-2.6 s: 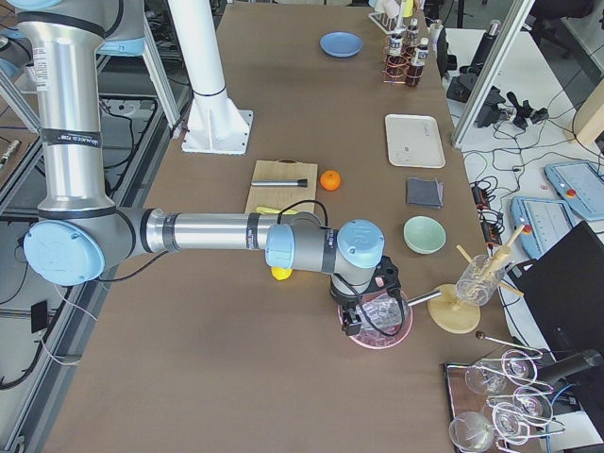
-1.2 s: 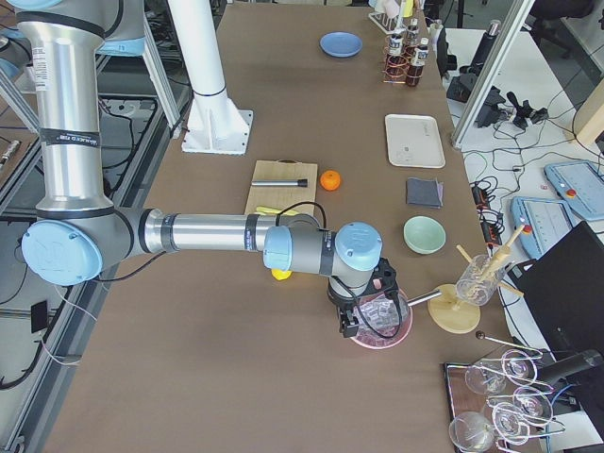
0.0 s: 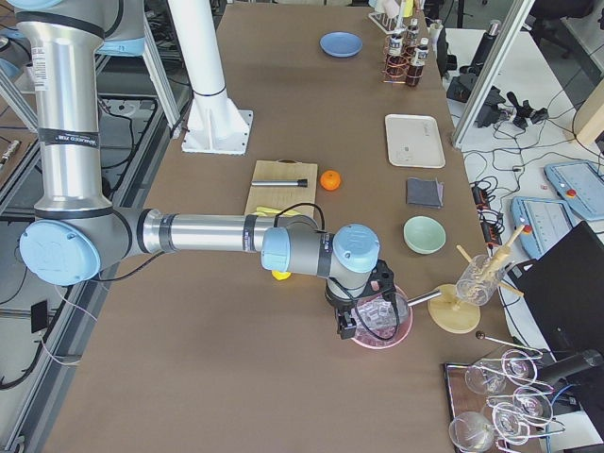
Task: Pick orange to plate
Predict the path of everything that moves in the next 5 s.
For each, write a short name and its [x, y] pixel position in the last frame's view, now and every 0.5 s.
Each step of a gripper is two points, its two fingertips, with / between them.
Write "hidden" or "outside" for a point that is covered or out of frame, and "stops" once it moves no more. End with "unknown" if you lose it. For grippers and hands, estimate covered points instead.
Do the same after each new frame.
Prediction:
left gripper: outside outside outside outside outside [334, 18]/[334, 15] [338, 24]/[338, 20] [342, 30]/[342, 26] [341, 34]/[341, 30] stops
right gripper: [345, 339]/[343, 318] [345, 339]/[343, 318] [344, 340]/[342, 319] [344, 336]/[342, 316] [344, 332]/[342, 311] [345, 328]/[343, 307] [345, 325]/[344, 305] stops

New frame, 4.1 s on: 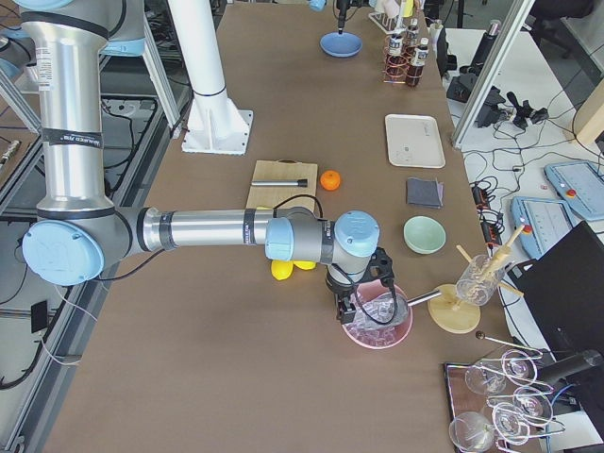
blue plate: [341, 44] [341, 44] [341, 44] [340, 44] [343, 50] [349, 63] [355, 77] [344, 104] [333, 122] [328, 131] [327, 134]
left gripper: [341, 35]/[341, 31] [340, 36]/[340, 33] [339, 37]/[339, 34] [339, 36]/[339, 35] [342, 41]/[342, 40] [346, 52]/[346, 51] [350, 63]/[350, 62] [339, 91]/[339, 90] [329, 109]/[329, 108] [323, 117]/[323, 116] [321, 121]/[321, 120]
right gripper: [345, 324]/[343, 304] [345, 322]/[343, 302] [345, 321]/[344, 301] [346, 318]/[344, 299] [349, 302]/[347, 284] [354, 270]/[353, 253] [360, 238]/[358, 223] [358, 208]/[356, 195] [354, 193]/[352, 181] [350, 187]/[348, 175] [344, 186]/[341, 175]

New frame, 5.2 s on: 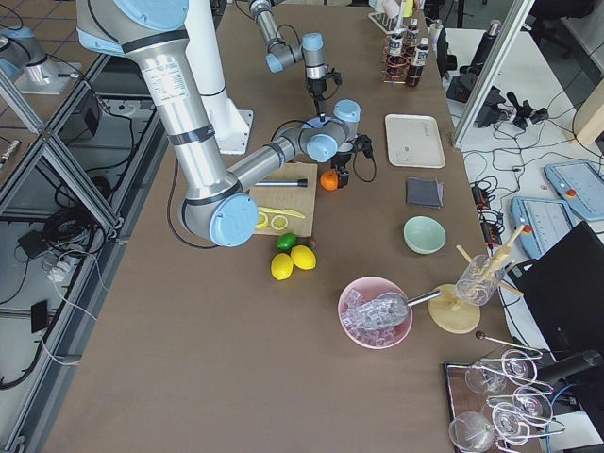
orange: [330, 180] [332, 175] [334, 170] [335, 162] [329, 146] [325, 131] stops
left gripper: [322, 122]/[322, 121] [322, 121]/[322, 119] [323, 120]/[323, 117] [327, 115]/[327, 110] [339, 95]/[339, 90] [349, 77]/[349, 73] [351, 76]/[351, 71] [352, 75]/[352, 70] outside outside outside
right gripper: [342, 187]/[338, 176] [341, 182]/[336, 170] [340, 176]/[335, 165] [337, 168]/[333, 157] [331, 151]/[328, 141] [326, 135]/[324, 126] [330, 135]/[328, 126] [337, 146]/[335, 136] [361, 203]/[356, 190] [384, 260]/[377, 244] [392, 308]/[385, 289]

